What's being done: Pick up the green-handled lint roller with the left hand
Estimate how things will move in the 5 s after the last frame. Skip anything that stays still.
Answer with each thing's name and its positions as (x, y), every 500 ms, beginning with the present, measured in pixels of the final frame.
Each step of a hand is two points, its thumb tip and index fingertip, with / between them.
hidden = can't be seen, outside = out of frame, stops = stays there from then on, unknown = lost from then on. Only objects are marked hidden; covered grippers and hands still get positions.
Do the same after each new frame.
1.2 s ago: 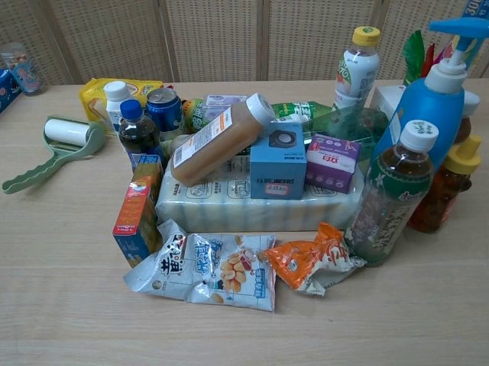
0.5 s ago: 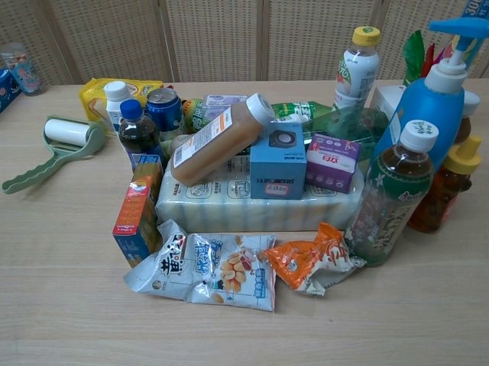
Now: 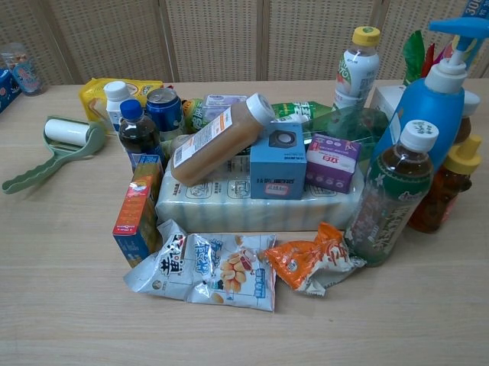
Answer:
green-handled lint roller: (63, 148) (63, 148) (63, 148) (63, 148) (63, 148) (65, 149) (67, 155) (66, 164) (54, 155) (21, 77) (5, 8)
left robot hand: outside (0, 171)/(32, 107) (7, 171)/(39, 109) (17, 170)/(48, 111) (35, 167)/(64, 111) (49, 170)/(79, 116) (53, 175)/(83, 122) (56, 183)/(85, 130) (46, 174)/(70, 119) (24, 146)/(42, 86) outside

